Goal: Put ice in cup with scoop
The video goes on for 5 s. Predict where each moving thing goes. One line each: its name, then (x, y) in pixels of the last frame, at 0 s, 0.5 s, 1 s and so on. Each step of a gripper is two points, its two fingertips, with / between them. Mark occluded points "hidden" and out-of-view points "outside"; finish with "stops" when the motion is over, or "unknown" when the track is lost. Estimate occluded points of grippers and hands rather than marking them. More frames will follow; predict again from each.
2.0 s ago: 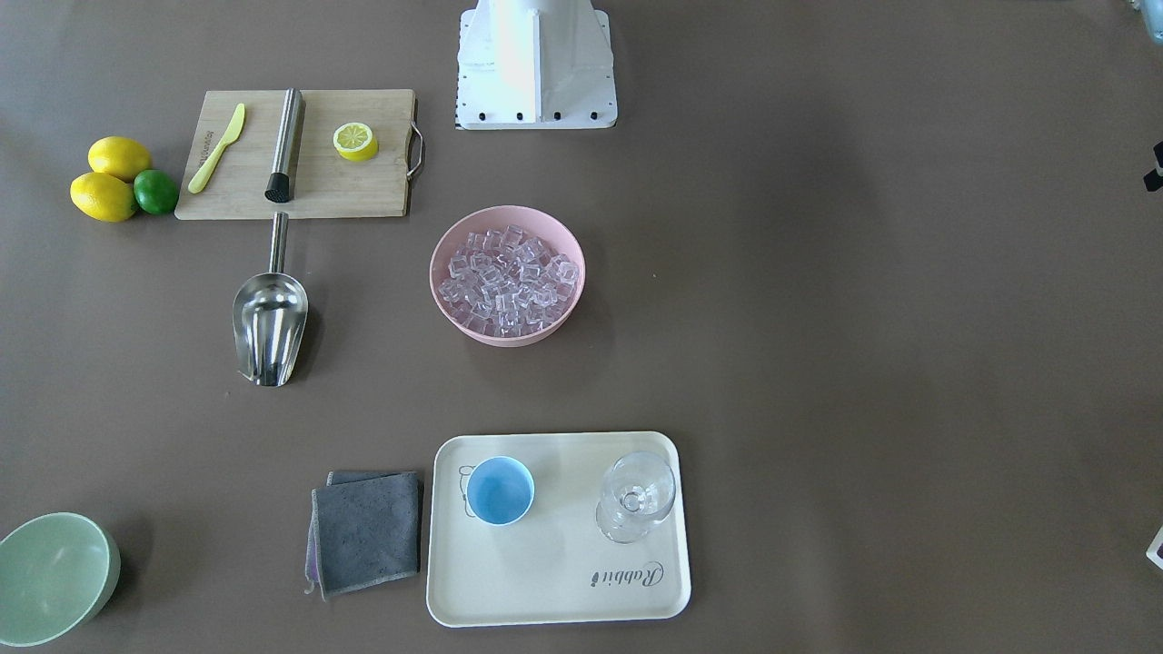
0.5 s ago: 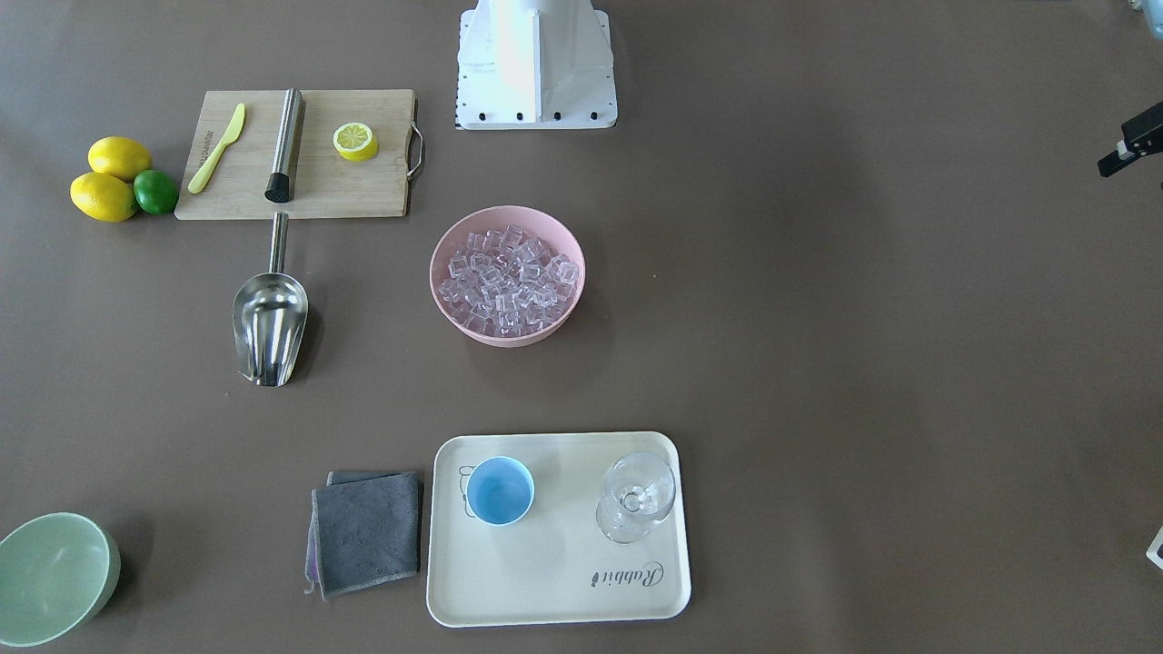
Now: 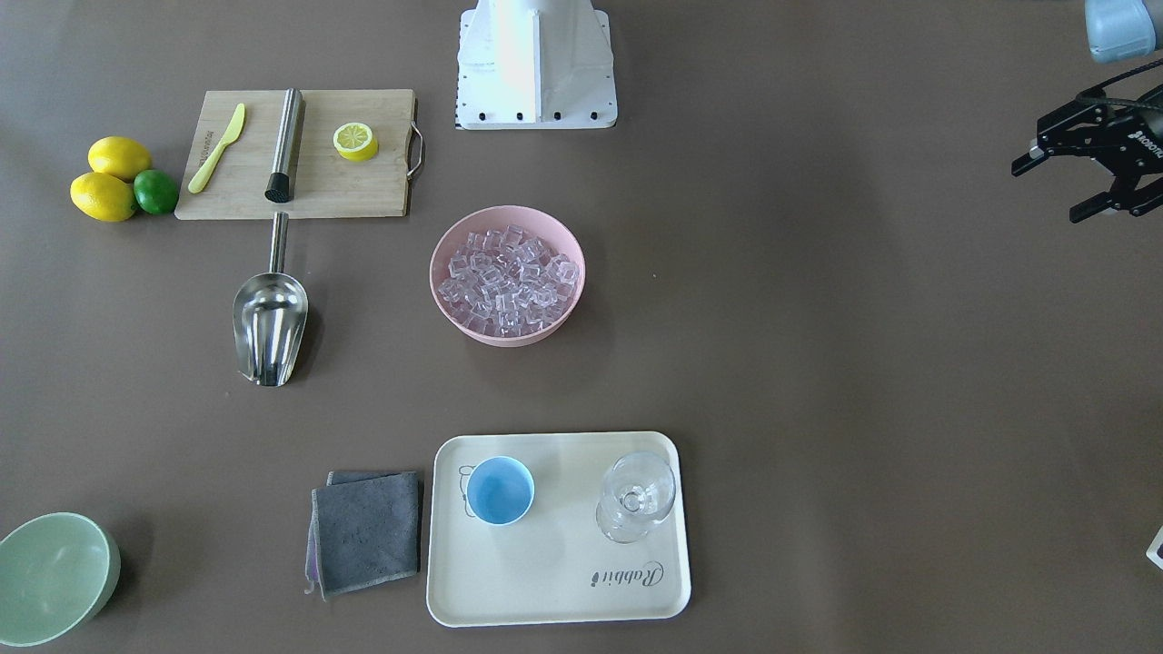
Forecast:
robot's left gripper: (1064, 221)/(1011, 180) (961, 241)/(915, 185) (814, 266)/(782, 206) (729, 262)/(708, 205) (690, 270)/(678, 214) (672, 284)/(664, 232) (639, 283)/(628, 233) (621, 298)/(606, 247) (620, 312)/(603, 263) (612, 315)/(595, 265) (610, 317)/(594, 266)
robot's right gripper: outside outside (89, 220)/(6, 231) (226, 223)/(152, 228) (284, 239)/(218, 242) (307, 235)/(244, 237) (311, 234)/(248, 236) (312, 235)/(249, 237) (312, 235)/(250, 237) (306, 236)/(261, 238) (292, 239)/(279, 239)

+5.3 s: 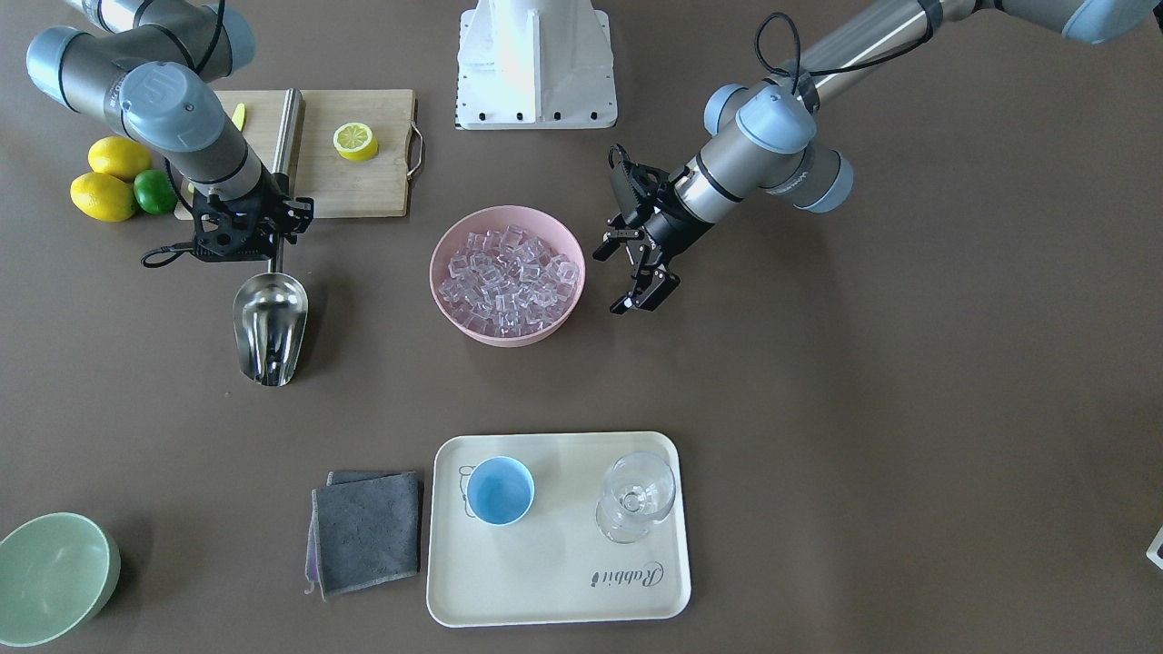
metal scoop: (271, 314) (257, 308) (243, 302) (268, 279) (298, 253) (330, 230) (369, 215) (409, 200) (438, 189) (439, 190) (446, 208)
robot's right gripper: (293, 239)/(278, 239) (296, 229)/(282, 230) (270, 223)/(255, 225) (215, 224)/(198, 229) (228, 178)/(213, 186) (281, 133)/(265, 141) (343, 89)/(328, 97) (376, 76)/(361, 83) (390, 80)/(375, 86) (392, 85)/(377, 91) (398, 111)/(385, 118)

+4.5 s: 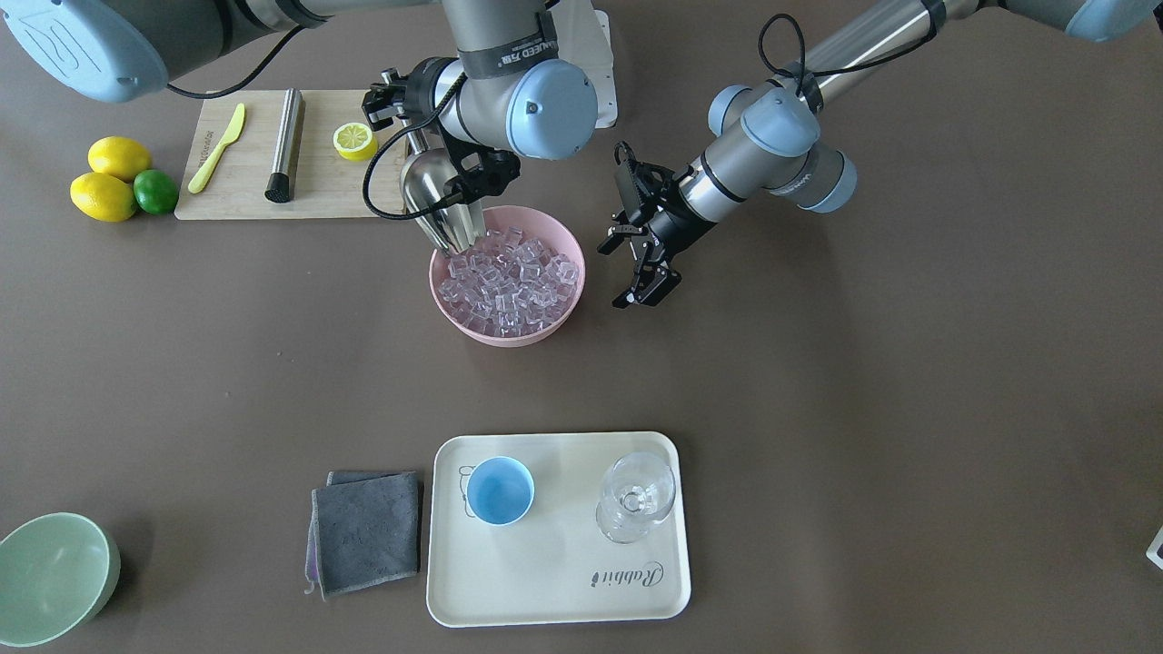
metal scoop: (440, 191) (447, 209) (458, 228) (463, 237) (466, 243) (469, 249) (470, 249) (470, 249) (471, 249) (473, 246) (476, 238)
clear ice cube: hidden hidden hidden hidden hidden hidden hidden (538, 296) (540, 299) (557, 334) (586, 395)
robot's right gripper: (392, 86)/(377, 92) (399, 113)/(385, 120) (409, 143)/(396, 150) (418, 164)/(405, 172) (411, 176)/(400, 185) (400, 184)/(390, 193) (400, 201)/(390, 211) (396, 211)/(387, 221) (392, 209)/(384, 218) (393, 215)/(385, 225) (396, 206)/(387, 216)

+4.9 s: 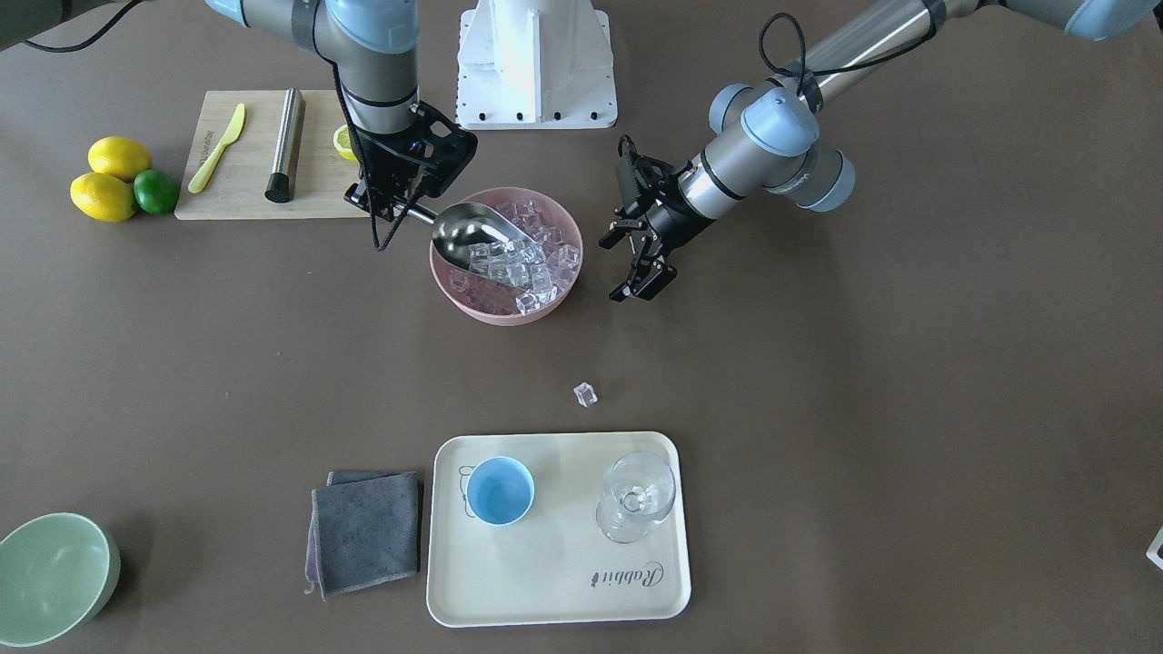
metal scoop: (476, 240) (475, 229) (475, 218) (474, 208) (463, 223) (452, 238) (439, 263) (424, 304) (426, 347) (467, 386) (473, 389)
clear ice cube: (585, 394) (591, 404) (598, 413) (603, 421) stops
robot's left gripper: (610, 304)/(598, 255) (609, 304)/(598, 254) (608, 302)/(597, 253) (610, 301)/(599, 252) (610, 300)/(600, 251) (609, 299)/(600, 250) (611, 299)/(602, 249) (641, 305)/(636, 253) (710, 314)/(713, 261) (785, 297)/(780, 240) (880, 288)/(868, 229)
robot's right gripper: (396, 208)/(387, 218) (391, 196)/(383, 205) (392, 189)/(384, 199) (402, 193)/(393, 203) (410, 195)/(400, 205) (400, 198)/(389, 208) (389, 198)/(375, 206) (384, 213)/(369, 219) (418, 247)/(401, 251) (473, 273)/(456, 276) (491, 277)/(474, 279)

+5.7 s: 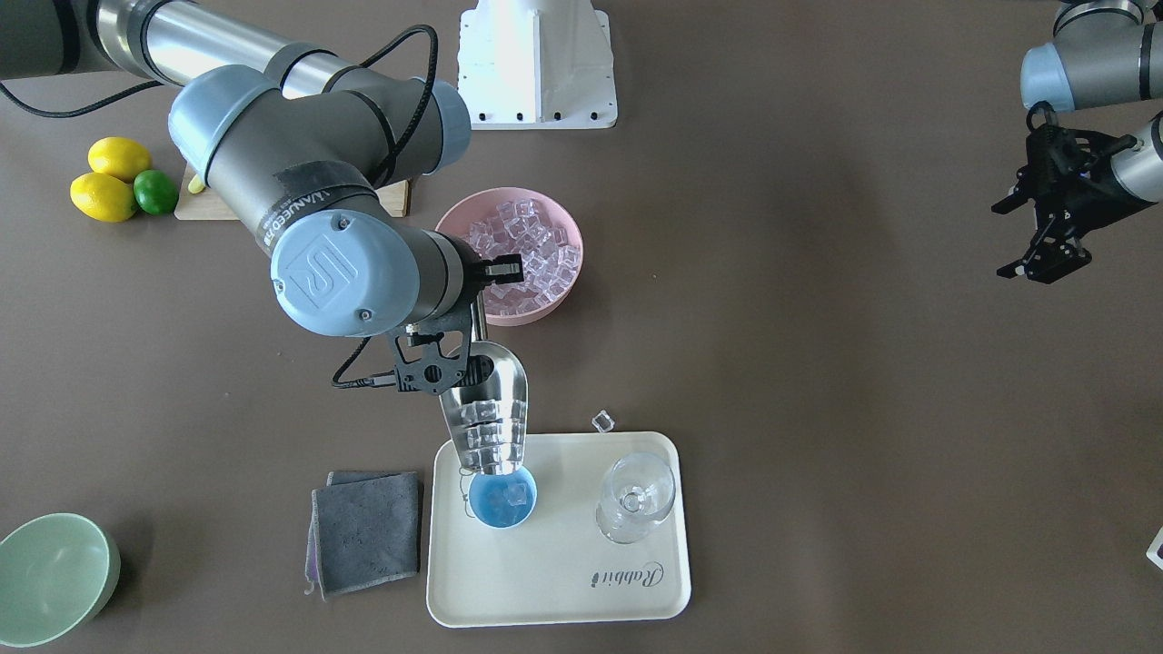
metal scoop: (483, 394) (485, 384) (480, 374) (468, 364) (426, 348) (358, 326) (291, 304) stops
robot's left gripper: (1036, 264)/(1027, 204) (1132, 259)/(1108, 201) outside outside outside outside outside outside outside outside outside
robot's right gripper: (489, 270)/(472, 271) (495, 261)/(479, 262) (492, 253)/(475, 254) (453, 231)/(436, 232) (375, 200)/(359, 202) (319, 201)/(304, 203) (299, 220)/(284, 220) (302, 224)/(288, 224) stops

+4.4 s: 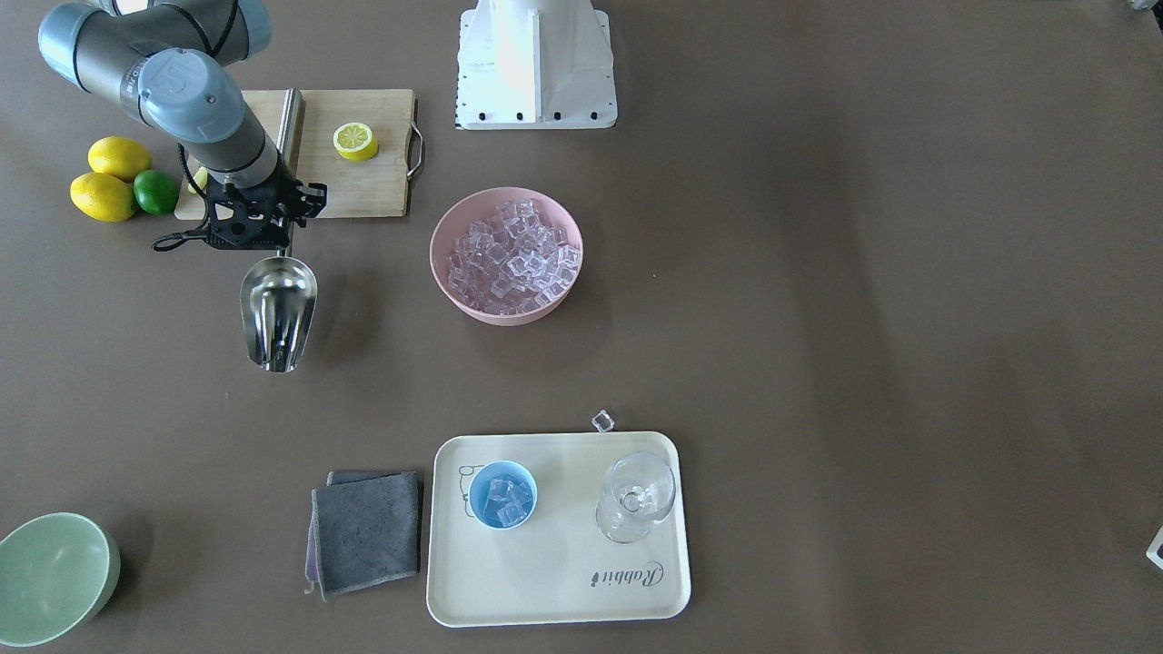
robot's right gripper: (302, 223)/(288, 223) (305, 225)/(291, 225) (311, 235)/(297, 235) (328, 234)/(279, 236) (333, 231)/(271, 234) (326, 233)/(263, 236) (284, 249)/(216, 251) (153, 250)/(77, 252) outside outside outside

